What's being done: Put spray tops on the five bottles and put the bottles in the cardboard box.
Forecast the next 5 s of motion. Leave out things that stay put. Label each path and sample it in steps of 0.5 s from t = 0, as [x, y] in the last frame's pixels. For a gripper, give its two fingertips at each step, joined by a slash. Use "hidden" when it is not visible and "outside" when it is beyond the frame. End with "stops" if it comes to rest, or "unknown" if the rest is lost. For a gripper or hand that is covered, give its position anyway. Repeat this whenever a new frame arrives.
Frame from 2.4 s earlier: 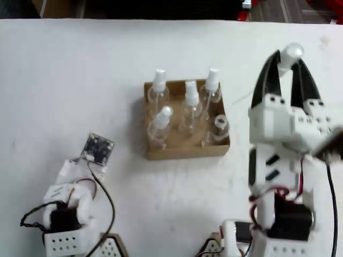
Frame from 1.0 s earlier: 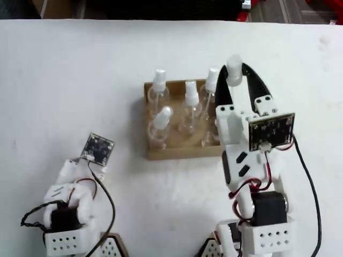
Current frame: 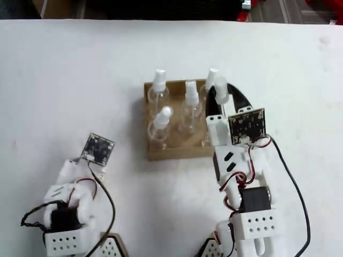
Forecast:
white spray top: [222, 93] [220, 101] [220, 111] [221, 117] stops
left gripper: [95, 177]/[99, 179] [95, 177]/[99, 179] [95, 177]/[99, 179] [95, 177]/[99, 179] [95, 177]/[99, 179] [95, 177]/[99, 179] [90, 171]/[104, 168] [85, 163]/[113, 158] [89, 169]/[117, 173] [89, 173]/[118, 176] [89, 176]/[118, 179]
right gripper: [213, 87]/[227, 84] [211, 94]/[226, 93] [212, 96]/[237, 94] [217, 109]/[243, 107] [225, 131]/[239, 130] [227, 147]/[232, 147] [219, 151]/[224, 151] [222, 162]/[226, 161] [222, 163]/[227, 162] [225, 175]/[229, 175] [228, 186]/[232, 187]

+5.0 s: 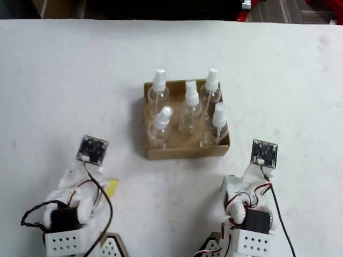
left gripper: [89, 176]/[118, 179] [88, 179]/[103, 175] [88, 180]/[99, 179] stops

